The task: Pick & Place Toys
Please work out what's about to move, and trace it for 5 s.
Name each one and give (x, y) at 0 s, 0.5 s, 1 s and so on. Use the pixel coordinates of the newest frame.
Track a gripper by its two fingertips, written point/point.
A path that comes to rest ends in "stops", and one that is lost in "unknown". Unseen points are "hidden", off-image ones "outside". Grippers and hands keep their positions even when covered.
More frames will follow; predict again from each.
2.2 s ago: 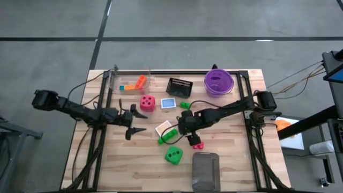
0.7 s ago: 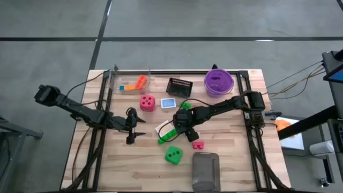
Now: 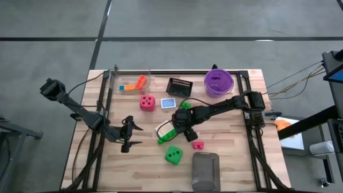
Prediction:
small teal block: hidden hidden hidden (162, 125) (152, 116) (143, 89) (140, 83) (145, 84) stops
robot's right gripper: (183, 132)/(180, 125) (183, 133)/(180, 124) (182, 131)/(181, 127) (173, 127)/(172, 123) (151, 118)/(150, 113) (143, 88)/(144, 84) (138, 86)/(139, 83) (140, 88)/(143, 77) (133, 86)/(136, 74) (132, 84)/(134, 70) (161, 111)/(161, 97)

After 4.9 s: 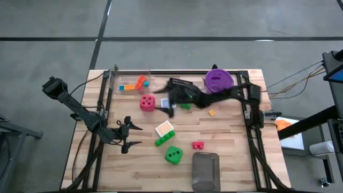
short green brick: (185, 106) (185, 106) (185, 106) (185, 106) (185, 106) (185, 106) (185, 106) (184, 107) (176, 115) (162, 122) (160, 125)
robot's left gripper: (143, 130)/(142, 142) (144, 128)/(143, 140) (146, 121)/(147, 133) (149, 122)/(150, 134) (149, 122)/(150, 134) (149, 122)/(150, 134) (149, 122)/(150, 134) (149, 122)/(150, 134) (150, 122)/(151, 134) (152, 120)/(153, 132) (154, 118)/(155, 131)
robot's right gripper: (154, 107)/(154, 92) (183, 120)/(185, 106) (189, 129)/(189, 115) (184, 121)/(185, 108) (187, 112)/(189, 100) (187, 113)/(190, 101) (187, 111)/(189, 103) (187, 110)/(188, 106) (178, 118)/(178, 114) (164, 125)/(164, 121) (162, 128)/(161, 123)

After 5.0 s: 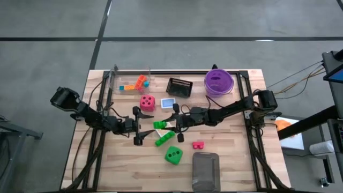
short green brick: (160, 125) (159, 126) (158, 126) (158, 127) (151, 115) (145, 90) (132, 77) (133, 81) (133, 85) stops
robot's left gripper: (154, 118)/(155, 131) (160, 119)/(161, 132) (160, 123)/(161, 129) (160, 124)/(161, 130) (152, 112)/(153, 117) (147, 87)/(149, 91) (133, 75)/(137, 77) (131, 77)/(138, 80) (135, 75)/(142, 81) (151, 101)/(152, 109) (151, 108)/(152, 116)
robot's right gripper: (162, 128)/(161, 123) (160, 128)/(160, 123) (160, 129)/(160, 124) (162, 133)/(161, 123) (166, 133)/(165, 122) (165, 135)/(162, 124) (170, 132)/(168, 120) (171, 132)/(168, 120) (171, 132)/(168, 121) (181, 137)/(179, 126) (197, 142)/(195, 132)

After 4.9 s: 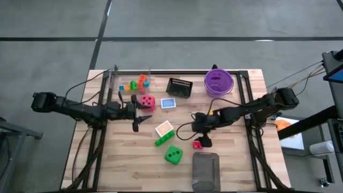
pink brick: (198, 145) (198, 145) (197, 141) (196, 138) (189, 135) (177, 130) (165, 124) (163, 121) (161, 121) stops
robot's left gripper: (151, 108)/(152, 116) (151, 107)/(152, 116) (151, 107)/(152, 115) (151, 107)/(152, 115) (151, 107)/(152, 115) (152, 111)/(152, 120) (152, 113)/(151, 123) (152, 111)/(150, 126) (161, 115)/(160, 129) (161, 119)/(160, 128) (161, 120)/(161, 127)
robot's right gripper: (195, 141)/(193, 130) (199, 145)/(198, 135) (196, 142)/(195, 132) (196, 138)/(195, 133) (194, 134)/(193, 132) (175, 130)/(174, 128) (166, 124)/(166, 121) (163, 120)/(163, 118) (161, 118)/(161, 116) (161, 120)/(161, 118) (161, 121)/(161, 118)

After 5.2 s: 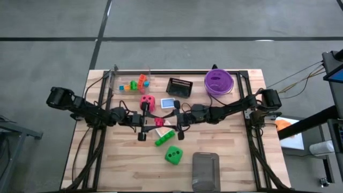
pink brick: (160, 122) (158, 120) (144, 94) (133, 76) (135, 76) (138, 78) stops
robot's left gripper: (162, 120)/(161, 127) (160, 117)/(160, 124) (147, 91)/(150, 96) (132, 72)/(136, 74) (135, 73)/(141, 76) (139, 72)/(146, 78) (156, 103)/(156, 117) (155, 111)/(154, 125) (154, 105)/(155, 119) stops
robot's right gripper: (162, 124)/(161, 117) (175, 126)/(174, 117) (182, 127)/(181, 119) (182, 127)/(181, 119) (182, 128)/(181, 119) (181, 128)/(180, 120) (180, 121)/(182, 114) (201, 120)/(202, 113) (209, 119)/(211, 113) (211, 118)/(214, 112) (209, 120)/(211, 114)

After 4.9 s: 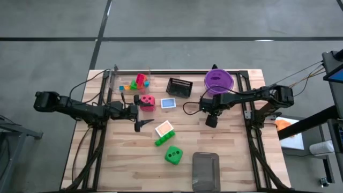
small yellow block: hidden hidden hidden hidden hidden (163, 112) (162, 112) (162, 112) (162, 112) (161, 113) (158, 106)
robot's left gripper: (154, 106)/(154, 120) (154, 106)/(154, 120) (154, 106)/(154, 120) (154, 107)/(154, 120) (157, 106)/(157, 120) (166, 106)/(166, 120) (166, 110)/(166, 117) (166, 111)/(166, 115) (166, 112)/(166, 116) (165, 113)/(165, 117) (164, 106)/(164, 109)
robot's right gripper: (211, 118)/(213, 112) (205, 120)/(206, 114) (205, 121)/(206, 118) (183, 118)/(183, 115) (167, 113)/(167, 110) (161, 115)/(160, 111) (160, 114)/(159, 110) (160, 114)/(159, 111) (160, 117)/(159, 109) (166, 118)/(164, 107) (183, 114)/(184, 103)

